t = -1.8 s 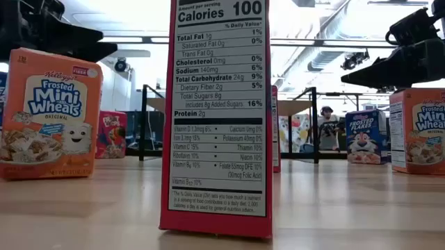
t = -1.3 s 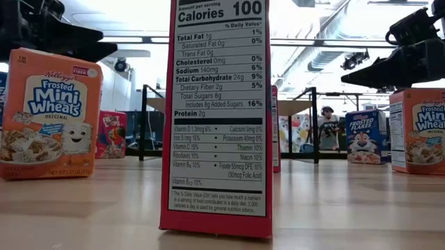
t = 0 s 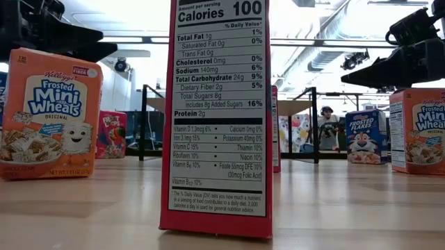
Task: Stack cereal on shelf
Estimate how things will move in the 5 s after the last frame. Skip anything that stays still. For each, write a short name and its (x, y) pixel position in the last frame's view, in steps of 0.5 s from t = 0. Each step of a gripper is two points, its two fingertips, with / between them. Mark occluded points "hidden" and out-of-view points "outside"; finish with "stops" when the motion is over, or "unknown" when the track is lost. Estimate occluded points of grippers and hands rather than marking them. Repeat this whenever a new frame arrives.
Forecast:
robot's left gripper: (118, 47)/(104, 37) (118, 47)/(104, 37) (118, 47)/(104, 37) (118, 47)/(105, 35) (119, 54)/(119, 44) (112, 61)/(119, 54) (102, 48)/(114, 42) (105, 31)/(121, 28) (120, 48)/(133, 47) (117, 78)/(130, 76) (106, 95)/(120, 95)

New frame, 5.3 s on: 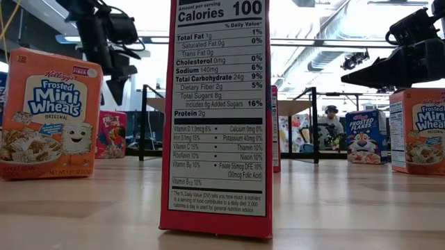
red Froot Loops box: (109, 135) (109, 135) (109, 135) (110, 122) (111, 108) (124, 79) (141, 53) (159, 41) (172, 42) (182, 46) hidden
robot's left gripper: (103, 103)/(119, 104) (100, 114)/(116, 116) (100, 120)/(113, 121) (104, 120)/(112, 121) (104, 96)/(112, 95) (110, 69)/(117, 68) (132, 45)/(137, 45) (150, 30)/(154, 31) (165, 37)/(169, 37) (174, 49)/(176, 48) (180, 64)/(181, 64)

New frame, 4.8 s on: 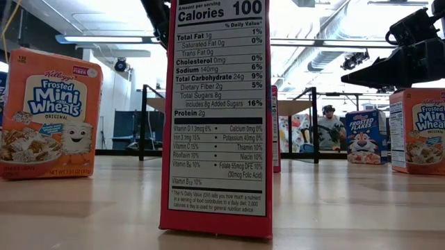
robot's left gripper: (177, 59)/(178, 59) (177, 70)/(178, 70) (175, 71)/(176, 70) (177, 75)/(177, 74) (177, 75)/(178, 74) (177, 76)/(178, 75) (178, 71)/(179, 70) (177, 68)/(179, 67) (169, 55)/(172, 54) (154, 66)/(156, 65) (162, 71)/(164, 71)

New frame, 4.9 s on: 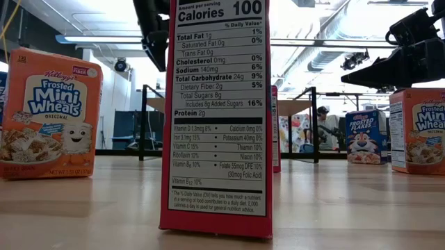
robot's left gripper: (160, 71)/(162, 71) (166, 69)/(169, 70) (166, 72)/(169, 72) (161, 51)/(165, 48) (173, 33)/(174, 26) (179, 19)/(179, 8) (179, 9)/outside outside outside outside outside
robot's right gripper: (346, 78)/(340, 81) (346, 78)/(340, 81) (346, 78)/(340, 81) (346, 78)/(340, 81) (346, 78)/(340, 81) (346, 78)/(340, 81) (346, 78)/(340, 81) (349, 60)/(340, 66) outside/(347, 8) outside/(361, 16) (402, 30)/(386, 51)

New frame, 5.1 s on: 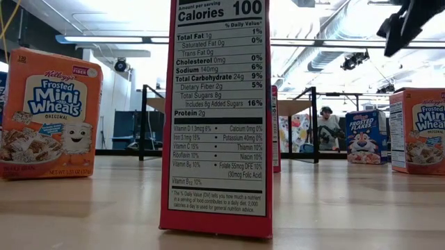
orange Mini-Wheats box: (423, 131) (423, 131) (423, 131) (423, 131) (415, 123) (395, 101) (360, 75) (316, 47) (285, 30) (280, 35) (280, 50)
robot's left gripper: outside outside outside outside outside (178, 1)/outside (177, 16)/(179, 8) (174, 28)/(177, 23) (172, 33)/(176, 28) stops
robot's right gripper: (403, 41)/(387, 59) (418, 75)/(404, 84) (425, 86)/(409, 93) (428, 103)/(411, 105) (430, 110)/(418, 110) (413, 94)/(405, 96) (344, 41)/(340, 45) (305, 24)/(304, 25) (290, 21)/(291, 21) (290, 23)/(292, 20) (285, 46)/(286, 43)

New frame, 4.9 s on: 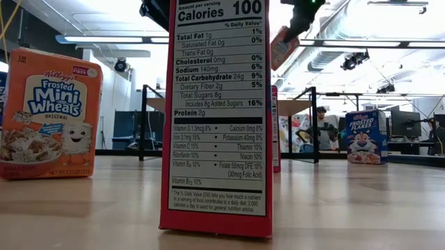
orange Mini-Wheats box: (279, 48) (283, 60) (287, 72) (289, 78) (290, 78) (289, 79) (287, 79) (285, 80) (283, 80) stops
robot's right gripper: (285, 42)/(286, 39) (290, 59)/(290, 57) (290, 69)/(289, 68) (292, 71)/(291, 70) (292, 73)/(291, 72) (291, 73)/(290, 72) (288, 73)/(286, 71) (290, 73)/(288, 72) (289, 73)/(287, 72) stops

